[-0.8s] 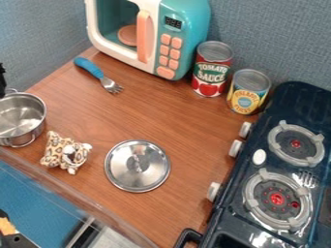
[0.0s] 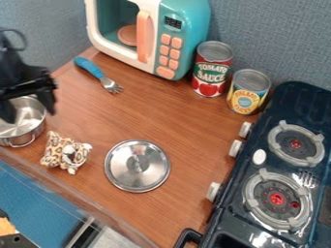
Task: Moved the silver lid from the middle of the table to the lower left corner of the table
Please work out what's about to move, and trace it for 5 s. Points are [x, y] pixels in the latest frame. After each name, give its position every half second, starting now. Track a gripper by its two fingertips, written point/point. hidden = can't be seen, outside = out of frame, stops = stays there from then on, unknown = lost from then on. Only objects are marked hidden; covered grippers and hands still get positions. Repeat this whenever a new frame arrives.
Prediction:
round silver lid: [137, 166] [137, 166] [140, 164] [148, 158] [155, 153] [142, 145] [128, 136] [83, 121] [22, 108] [15, 107] [11, 108]
black robot gripper: [11, 123]/[53, 114] [74, 151]/[114, 144] [118, 166]/[152, 161] [134, 163]/[156, 160] [151, 160]/[160, 159] [137, 151]/[146, 149] [122, 142]/[131, 140] [76, 126]/[84, 124] [16, 115]/[25, 113] [9, 114]/[18, 112] [6, 115]/[17, 113]

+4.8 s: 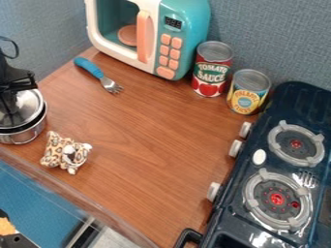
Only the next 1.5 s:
round silver lid: [10, 107] [13, 111] [15, 115] [17, 118]
black robot gripper: [6, 114]/[14, 112] [6, 118]/[20, 114] [5, 121]/[25, 117] [5, 124]/[29, 119]

